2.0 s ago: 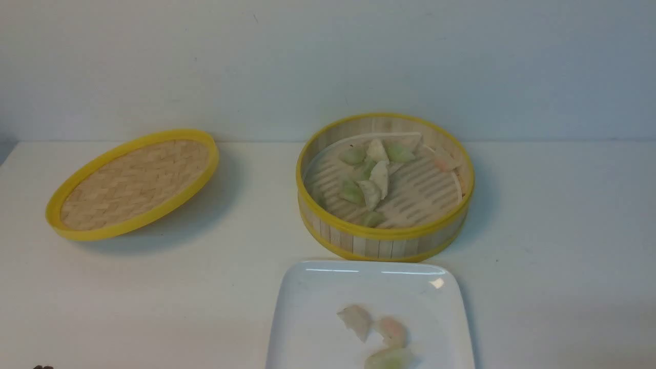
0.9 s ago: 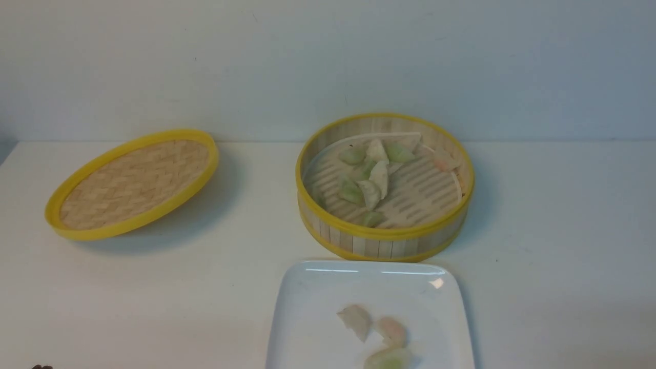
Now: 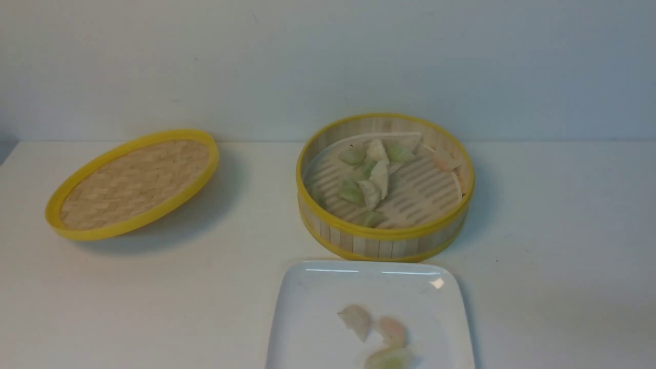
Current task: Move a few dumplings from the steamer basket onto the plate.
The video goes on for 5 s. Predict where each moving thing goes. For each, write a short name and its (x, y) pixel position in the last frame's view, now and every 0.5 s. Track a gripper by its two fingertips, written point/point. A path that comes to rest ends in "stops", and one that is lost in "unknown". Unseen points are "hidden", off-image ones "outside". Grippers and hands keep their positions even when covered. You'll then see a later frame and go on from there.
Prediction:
green dumpling: (351, 191) (351, 191) (351, 191) (351, 191) hidden hidden hidden hidden hidden (346, 162) (318, 173)
white dumpling: (379, 178) (379, 178) (379, 178) (379, 178) (384, 178) (389, 178) (393, 177) stops
white dumpling: (369, 194) (369, 194) (369, 194) (369, 194) (375, 194) (380, 194) (383, 194) stops
robot's left gripper: outside (119, 195)/(119, 195) (253, 167)/(253, 167) (322, 163)/(335, 172) (336, 171)/(362, 190) (357, 181)/(369, 189) (366, 167)/(366, 167) (361, 172)/(371, 181) (359, 190)/(368, 196) (338, 131)/(346, 135) (300, 127)/(310, 131)
robot's right gripper: outside outside outside (650, 241)/(652, 241) stops

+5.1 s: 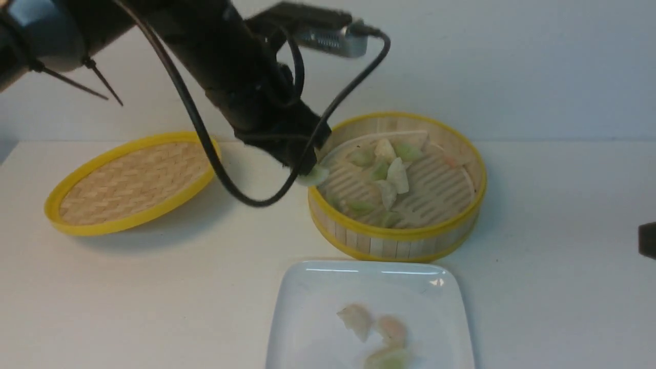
green dumpling: (313, 175) (309, 252) (307, 313) stops
white dumpling: (397, 175) (397, 175) (397, 175) (397, 175) (397, 175) (397, 176) (397, 178) (431, 119) (442, 173) (430, 304) (430, 296)
robot's left gripper: (298, 165)/(308, 169) (314, 294)/(323, 299) (312, 274)/(335, 287) (285, 155)/(285, 155) (159, 149)/(159, 149) (20, 196)/(20, 196) outside outside outside outside outside
robot's right gripper: (649, 242)/(650, 242) (649, 242)/(650, 242) (620, 207)/(621, 207) (514, 142)/(515, 142) (443, 108)/(456, 107) (392, 162)/(416, 157) (387, 177)/(400, 175) (396, 87)/(412, 85) (447, 198)/(464, 196) (408, 308)/(424, 302) (381, 224)/(413, 211)

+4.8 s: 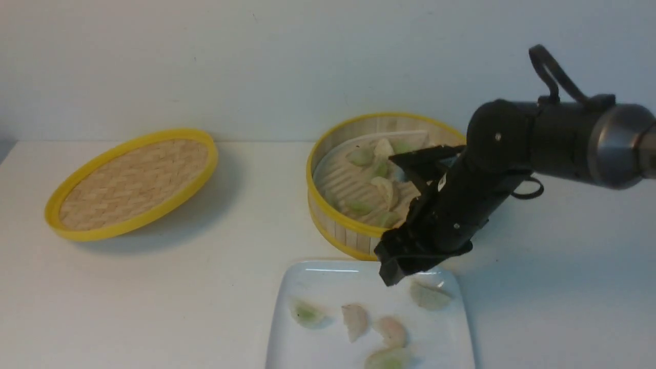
white dumpling: (383, 192) (397, 176) (410, 159) (423, 162) (429, 237) (435, 313) (437, 342) stops
robot's left gripper: outside outside outside outside outside outside outside outside (44, 249)/(44, 249) outside outside
robot's right gripper: (389, 279)/(419, 268) (377, 166)/(408, 153) (384, 192)/(395, 188) (412, 130)/(426, 126) (435, 332)/(449, 326) (423, 325)/(452, 315) (478, 212)/(481, 210) outside outside stops

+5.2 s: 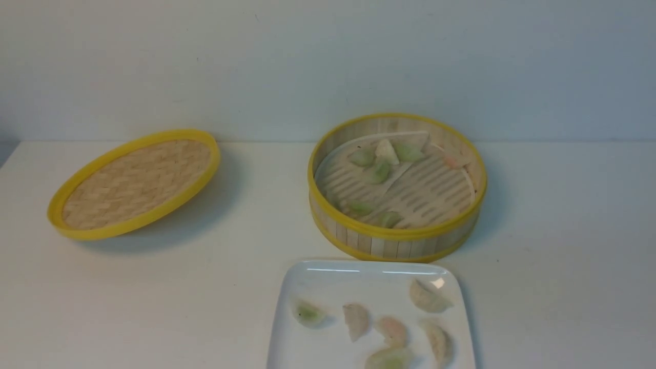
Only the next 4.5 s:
robot's left gripper: outside (24, 357)/(24, 357) outside stops

